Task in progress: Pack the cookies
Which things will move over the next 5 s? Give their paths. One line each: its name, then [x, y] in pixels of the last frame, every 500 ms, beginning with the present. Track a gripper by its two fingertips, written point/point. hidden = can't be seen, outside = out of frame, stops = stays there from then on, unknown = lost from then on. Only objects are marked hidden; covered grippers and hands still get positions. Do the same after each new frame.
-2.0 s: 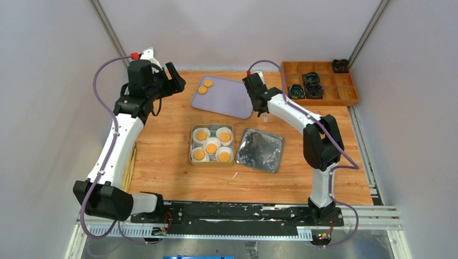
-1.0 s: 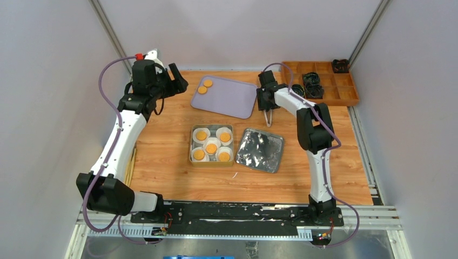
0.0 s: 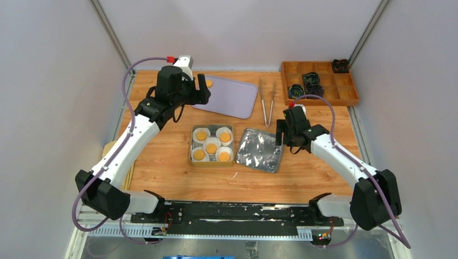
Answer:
bear-print tin lid: [260, 150] [260, 150] [257, 150] [260, 136] [258, 123] [250, 119] [250, 115] [251, 110] [252, 86] [250, 73] [250, 76]
robot's left gripper: [192, 92]/[209, 92] [188, 92]/[206, 93] [189, 94]/[207, 95] [190, 95]/[208, 95] [214, 108]/[230, 111] [228, 110]/[239, 114] [230, 112]/[239, 115] [232, 114]/[240, 117] [237, 93]/[238, 93] [231, 81]/[232, 81] [233, 84]/[234, 84]
robot's right gripper: [279, 140]/[296, 141] [274, 148]/[291, 149] [275, 145]/[280, 145] [282, 143]/[282, 143] [284, 109]/[284, 109] [274, 106]/[274, 106] [274, 101]/[274, 101] [273, 95]/[273, 95] [266, 97]/[279, 95] [262, 106]/[280, 94] [253, 106]/[269, 93]

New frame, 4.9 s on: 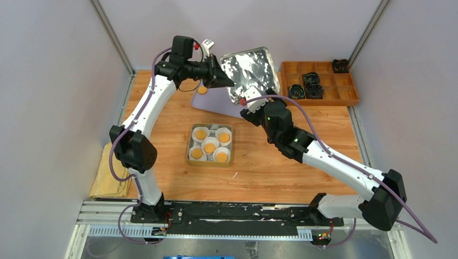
bear-print tin lid: [250, 75] [244, 86] [248, 84] [280, 73] [230, 103] [210, 118] [208, 140] [207, 143] stops
robot's left gripper: [233, 85]/[234, 84] [232, 91]/[233, 90] [230, 93]/[236, 87] [191, 71]/[204, 68] [177, 97]/[191, 94] [173, 109]/[186, 106] [174, 120]/[187, 117] [180, 123]/[192, 121] [179, 122]/[192, 121] [177, 123]/[189, 121] [176, 127]/[186, 124]
robot's right gripper: [254, 107]/[271, 94] [253, 105]/[254, 105] [252, 105]/[253, 104] [275, 90]/[275, 90] [240, 107]/[240, 107] [226, 117]/[226, 117] [223, 138]/[223, 138] [223, 140]/[223, 140] [223, 139]/[224, 147] [230, 147]/[231, 148] [227, 151]/[227, 151]

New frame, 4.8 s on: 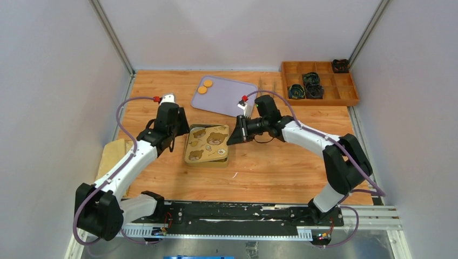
bear-print tin lid: [207, 144] [207, 145] [207, 146] [210, 146] [215, 146] [216, 146] [217, 146] [217, 146] [216, 145] stops
robot's left gripper: [176, 127]/[187, 124] [175, 127]/[186, 125] [174, 138]/[181, 136] [180, 137]/[184, 136] [188, 136]/[192, 135] [193, 135]/[197, 135] [181, 126]/[186, 125] [186, 134]/[190, 134] [189, 136]/[192, 136] [191, 132]/[194, 131] [190, 132]/[194, 132]
robot's right gripper: [227, 144]/[227, 144] [229, 159]/[229, 159] [231, 150]/[231, 150] [233, 145]/[233, 145] [241, 145]/[241, 145] [242, 142]/[242, 142] [241, 144]/[241, 144] [251, 152]/[251, 152] [244, 162]/[244, 162] [239, 160]/[239, 160] [239, 147]/[239, 147]

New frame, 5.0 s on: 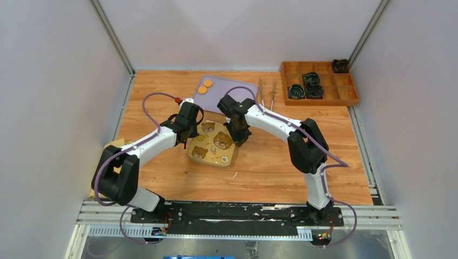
robot's left gripper: [190, 132]/[194, 132] [190, 132]/[191, 132] [186, 120]/[187, 120] [200, 134]/[200, 134] [202, 131]/[202, 131] [198, 135]/[198, 135] [198, 135]/[198, 135] [197, 136]/[197, 136] [196, 136]/[197, 136] [195, 137]/[195, 136] [187, 120]/[188, 120]
robot's right gripper: [238, 146]/[238, 146] [240, 137]/[240, 137] [244, 122]/[244, 122] [233, 121]/[233, 121] [227, 129]/[227, 129] [227, 126]/[227, 126] [229, 154]/[229, 154] [230, 154]/[230, 154] [228, 155]/[228, 155] [227, 154]/[227, 154] [239, 129]/[239, 129]

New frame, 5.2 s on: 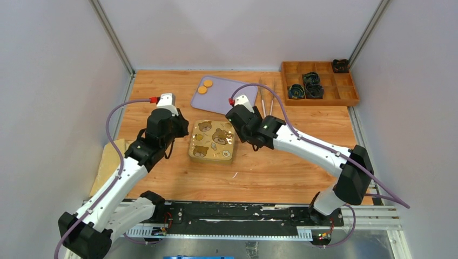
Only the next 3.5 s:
bear-print tin lid: [213, 141] [213, 141] [213, 141] [213, 141] [214, 141] [222, 142] [225, 142] [225, 142]
square tin of cookies: [213, 143] [213, 143] [213, 143] [213, 143] [214, 143] [222, 144] [225, 144] [225, 144]
robot's left gripper: [185, 122]/[188, 121] [186, 110]/[192, 109] [188, 107]/[194, 107] [184, 124]/[184, 124] [189, 134]/[189, 134] [198, 135]/[198, 135] [204, 126]/[204, 126] [192, 113]/[193, 113]
robot's right gripper: [245, 132]/[257, 126] [255, 126]/[272, 119] [247, 121]/[263, 115] [237, 121]/[237, 121] [227, 129]/[227, 129] [231, 130]/[231, 130] [236, 131]/[236, 131] [252, 115]/[252, 115]

